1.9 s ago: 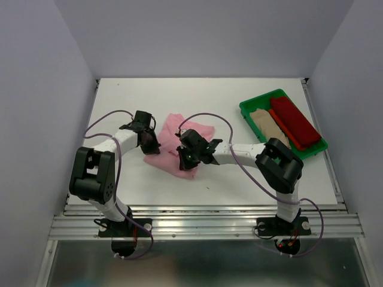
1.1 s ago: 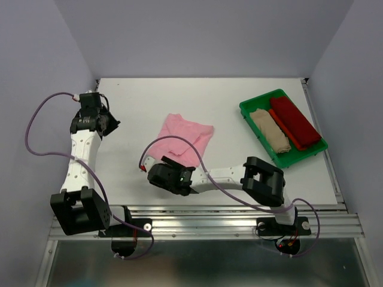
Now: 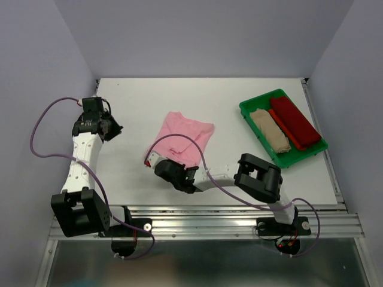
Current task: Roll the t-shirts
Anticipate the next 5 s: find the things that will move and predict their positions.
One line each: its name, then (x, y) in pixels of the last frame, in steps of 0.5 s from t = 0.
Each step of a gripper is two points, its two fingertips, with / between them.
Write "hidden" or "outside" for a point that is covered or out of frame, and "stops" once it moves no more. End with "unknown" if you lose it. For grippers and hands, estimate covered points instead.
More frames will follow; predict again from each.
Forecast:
pink t-shirt: (180, 143) (175, 148) (171, 155) stops
robot's left gripper: (120, 132)/(120, 132) (120, 132)/(120, 132) (124, 136)/(124, 136) (142, 150)/(142, 150) (151, 158)/(151, 158) (151, 160)/(151, 160) (154, 160)/(154, 160) (154, 159)/(154, 159) (154, 152)/(154, 152) (151, 152)/(151, 152) (147, 154)/(147, 154)
robot's right gripper: (173, 164)/(173, 163) (167, 170)/(167, 169) (163, 170)/(164, 170) (166, 171)/(166, 171) (167, 170)/(168, 170) (168, 169)/(168, 169) (169, 167)/(173, 167) (176, 153)/(176, 153) (181, 169)/(181, 169) (180, 164)/(180, 164) (183, 172)/(183, 172)

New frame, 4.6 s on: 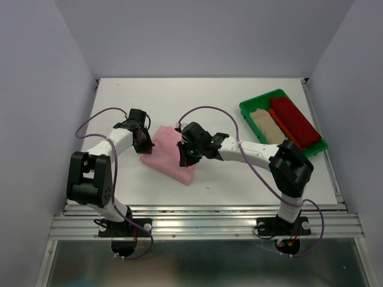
pink t-shirt: (171, 155) (170, 155) (169, 155) (170, 155) (170, 155) (171, 154) (170, 153) (167, 152) (162, 156) (159, 160) (160, 161)
robot's left gripper: (150, 151)/(150, 151) (146, 154)/(146, 154) (133, 129)/(133, 129) (124, 130)/(124, 130) (123, 129)/(123, 129) (123, 129)/(123, 129) (123, 129)/(123, 129) (124, 131)/(124, 131) (125, 132)/(125, 132) (129, 139)/(129, 139) (135, 143)/(135, 143)
robot's right gripper: (180, 166)/(180, 166) (183, 172)/(183, 172) (168, 159)/(168, 159) (162, 162)/(162, 162) (157, 163)/(166, 153) (169, 178)/(174, 166) (172, 170)/(172, 170) (167, 167)/(167, 167) (160, 169)/(160, 169) (161, 174)/(161, 174) (163, 168)/(163, 168)

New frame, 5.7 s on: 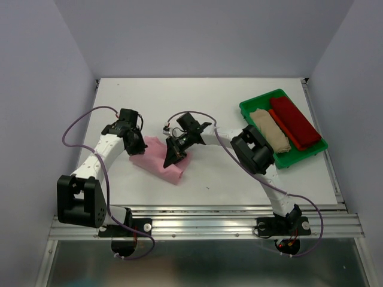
pink t-shirt: (160, 160) (162, 160) (162, 159) (162, 159) (162, 160) (162, 160) (161, 160) (162, 160) (166, 163) (173, 165) (176, 165)
robot's left gripper: (143, 152)/(143, 152) (144, 154)/(144, 154) (146, 153)/(146, 153) (147, 153)/(147, 153) (147, 152)/(147, 152) (145, 148)/(145, 148) (143, 151)/(143, 151) (143, 156)/(143, 156) (143, 157)/(143, 157) (146, 156)/(146, 156) (142, 135)/(142, 135)
robot's right gripper: (165, 167)/(165, 167) (166, 167)/(166, 167) (168, 157)/(174, 157) (173, 164)/(173, 164) (181, 165)/(181, 165) (181, 154)/(181, 154) (182, 156)/(182, 156) (184, 156)/(184, 156) (187, 158)/(187, 158) (196, 163)/(196, 163) (187, 155)/(196, 151)

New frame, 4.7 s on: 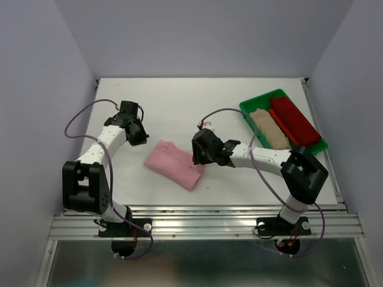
robot's left gripper: (145, 142)/(145, 142) (135, 136)/(135, 136) (132, 137)/(132, 137) (133, 140)/(133, 140) (132, 139)/(132, 139) (132, 139)/(132, 139) (133, 140)/(133, 140) (139, 142)/(139, 142) (147, 154)/(147, 154) (155, 156)/(155, 156) (161, 152)/(161, 152)
robot's right gripper: (194, 158)/(202, 157) (181, 185)/(187, 175) (178, 184)/(184, 170) (178, 178)/(179, 175) (177, 170)/(177, 170) (172, 172)/(172, 172) (174, 174)/(174, 174) (176, 171)/(176, 171) (180, 169)/(180, 169) stops

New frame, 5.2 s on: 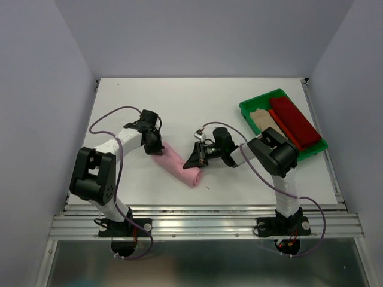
pink t-shirt: (177, 165) (178, 164) (178, 164) (178, 164) (180, 166) (182, 167) (183, 168) (183, 168) (184, 167) (187, 167) (188, 169)
robot's left gripper: (162, 153)/(162, 153) (163, 153)/(163, 153) (164, 151)/(164, 151) (164, 151)/(164, 151) (164, 152)/(164, 152) (163, 163)/(163, 163) (164, 156)/(164, 156) (168, 156)/(168, 156) (168, 157)/(168, 157) (168, 150)/(168, 150) (186, 161)/(186, 161)
robot's right gripper: (183, 168)/(183, 168) (189, 154)/(195, 153) (184, 169)/(184, 169) (194, 172)/(194, 172) (195, 173)/(195, 173) (202, 168)/(202, 168) (197, 162)/(197, 162) (205, 171)/(205, 171) (207, 167)/(207, 167) (207, 165)/(207, 165) (198, 168)/(198, 168)

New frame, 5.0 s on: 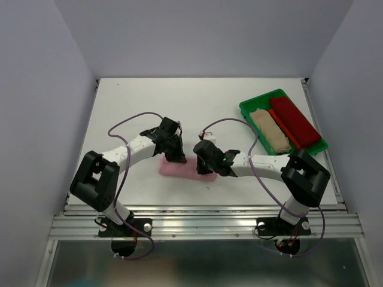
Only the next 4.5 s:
green plastic tray: (283, 128) (283, 128) (283, 128) (283, 128) (283, 128) (264, 124) (247, 122) (240, 122) stops
beige rolled t-shirt: (270, 130) (270, 130) (270, 130) (270, 130) (270, 130) (252, 127) (238, 127) (233, 127) stops
orange rolled t-shirt: (287, 130) (287, 130) (287, 130) (287, 130) (286, 129) (267, 125) (250, 122) (244, 121) stops
dark red rolled t-shirt: (294, 121) (294, 121) (294, 121) (294, 121) (294, 121) (274, 115) (255, 111) (247, 110) stops
robot's left gripper: (186, 161)/(186, 161) (183, 158)/(183, 158) (175, 133)/(175, 133) (171, 132)/(171, 132) (170, 133)/(170, 133) (168, 133)/(168, 133) (159, 139)/(159, 139) (147, 145)/(158, 141) (144, 155)/(159, 148) (146, 155)/(161, 148)
robot's right gripper: (198, 168)/(198, 168) (203, 165)/(203, 165) (235, 135)/(237, 135) (243, 97)/(257, 102) (234, 99)/(247, 105) (212, 106)/(224, 109) (184, 119)/(197, 118) (201, 103)/(216, 103) (213, 164)/(227, 169) (204, 170)/(216, 176)

